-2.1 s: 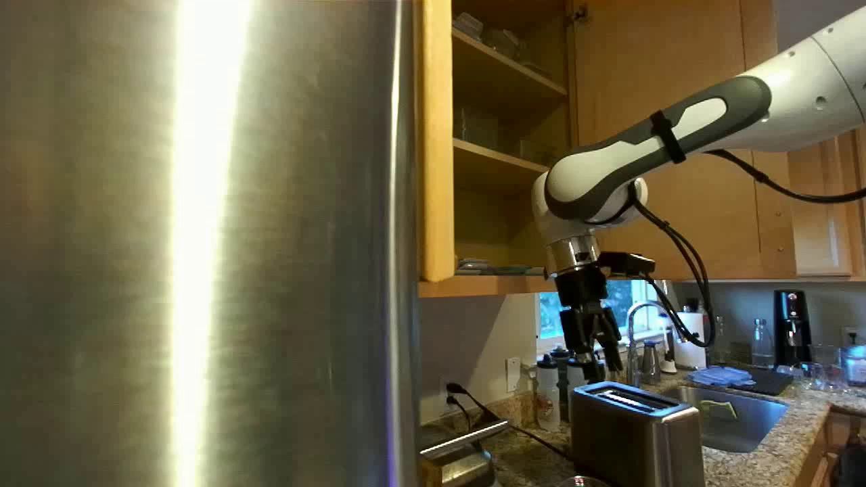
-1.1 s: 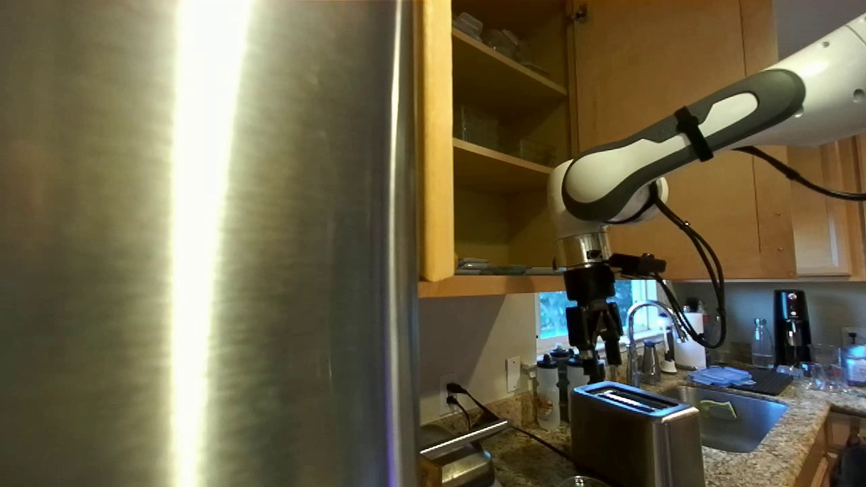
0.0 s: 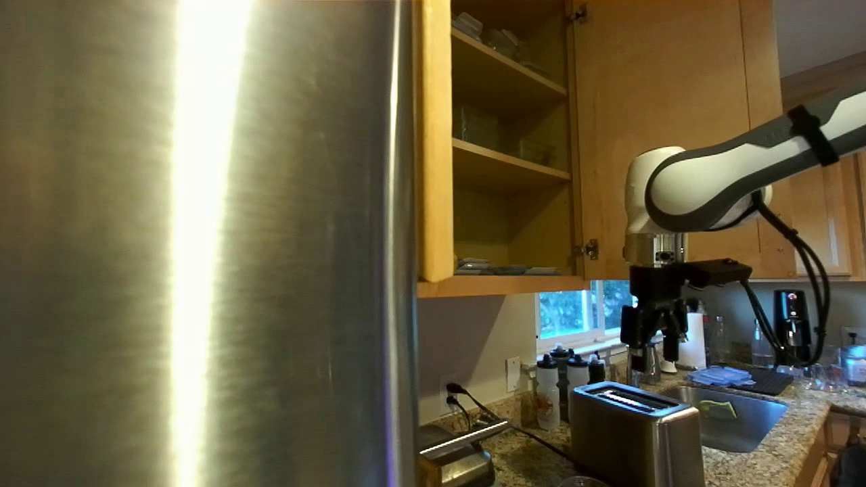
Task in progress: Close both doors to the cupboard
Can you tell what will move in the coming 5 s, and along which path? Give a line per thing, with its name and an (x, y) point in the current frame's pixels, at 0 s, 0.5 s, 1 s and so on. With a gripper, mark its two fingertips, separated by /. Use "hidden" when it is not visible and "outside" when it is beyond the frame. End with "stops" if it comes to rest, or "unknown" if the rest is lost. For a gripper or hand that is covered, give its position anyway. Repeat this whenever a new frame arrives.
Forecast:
gripper: (669, 360)/(641, 371) (670, 359)/(643, 371) (697, 349)/(667, 362) (743, 347)/(701, 359) (775, 341)/(722, 349) (783, 323)/(734, 336) (780, 321)/(731, 335) (802, 310)/(755, 328) (824, 302)/(782, 321) (826, 284)/(787, 304) (837, 270)/(800, 294)

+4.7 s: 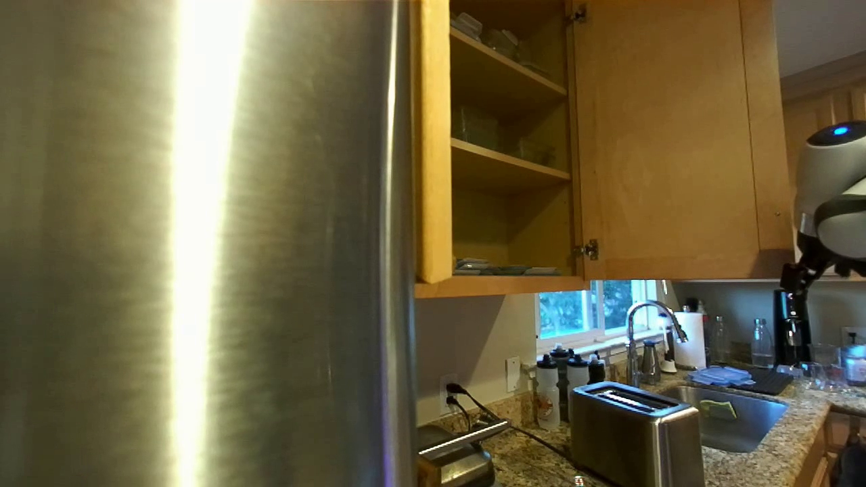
gripper: (837, 273)/(799, 296) (818, 268)/(784, 292) (796, 263)/(768, 287) (800, 262)/(777, 292) (800, 261)/(782, 297) (800, 260)/(785, 298) (793, 253)/(783, 293) (729, 240)/(728, 281) (732, 253)/(737, 293) (813, 293)/(814, 332) (860, 304)/(838, 339)

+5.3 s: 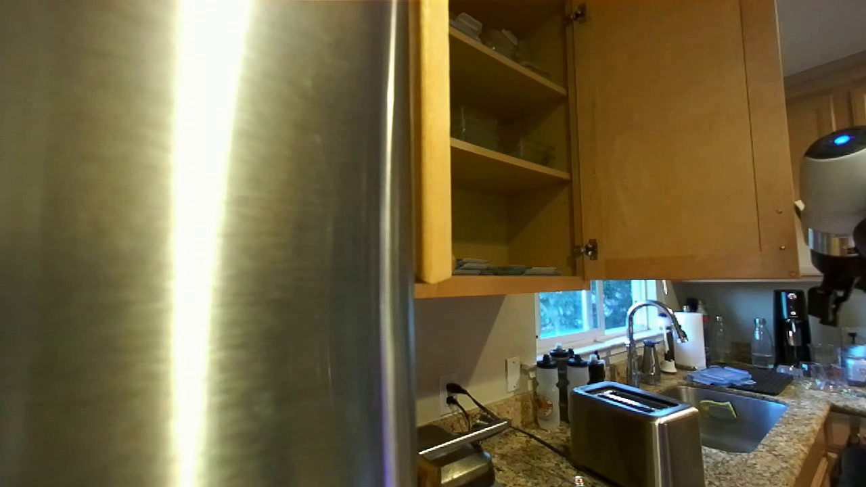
gripper: (859, 288)/(829, 321) (854, 267)/(820, 296) (816, 256)/(785, 283) (776, 253)/(749, 280) (786, 263)/(757, 290) (860, 279)/(817, 302) (849, 264)/(805, 283) (824, 267)/(783, 282) (801, 270)/(767, 284) (794, 267)/(765, 284) (789, 262)/(764, 281)

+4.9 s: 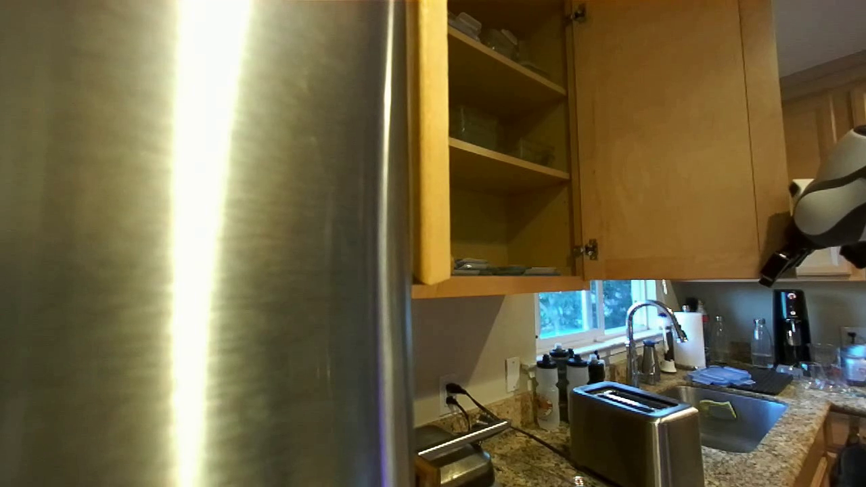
wooden cupboard door with metal handle: (682, 134) (682, 134) (682, 134) (673, 134) (640, 135) (592, 136) (564, 137) (560, 138) (555, 138) (550, 138) (546, 138)
gripper: (790, 263)/(766, 282) (788, 260)/(766, 281) (781, 263)/(764, 286) (766, 262)/(756, 289) (707, 258)/(712, 292) (637, 251)/(652, 289) (632, 263)/(645, 299) (667, 289)/(672, 319) (717, 324)/(720, 350) (729, 330)/(730, 354) (708, 338)/(716, 360)

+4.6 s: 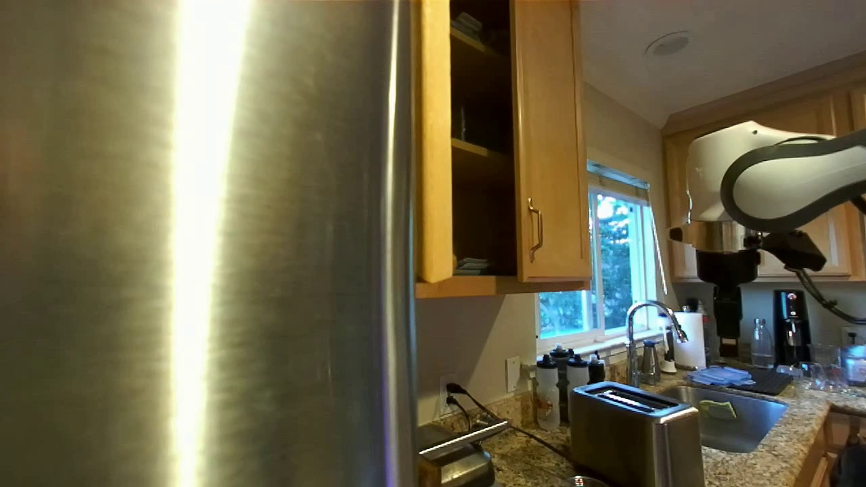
wooden cupboard door with metal handle: (549, 138) (545, 138) (542, 138) (537, 139) stops
gripper: (728, 330)/(729, 354) (705, 339)/(714, 360) (671, 327)/(685, 343) (621, 301)/(635, 321) (606, 297)/(619, 316) (587, 309)/(609, 324) (533, 319)/(569, 322) (489, 303)/(546, 288) (455, 291)/(531, 242) (424, 262)/(495, 188) (384, 240)/(419, 168)

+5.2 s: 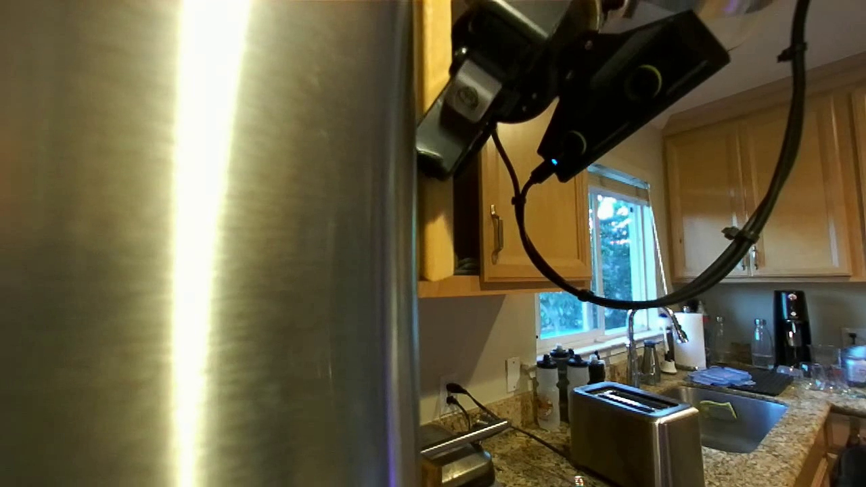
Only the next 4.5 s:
wooden cupboard door with metal handle: (436, 137) (444, 137) (468, 137) (489, 137) (489, 137) (467, 137) (461, 137) (456, 137) (452, 137) (449, 137)
gripper: (379, 242)/(408, 176) (402, 240)/(419, 178) (468, 247)/(497, 199) (546, 258)/(576, 226) (575, 263)/(582, 246) (553, 264)/(536, 260) (564, 270)/(537, 277) (584, 305)/(560, 313) (606, 342)/(583, 343) (616, 358)/(592, 360)

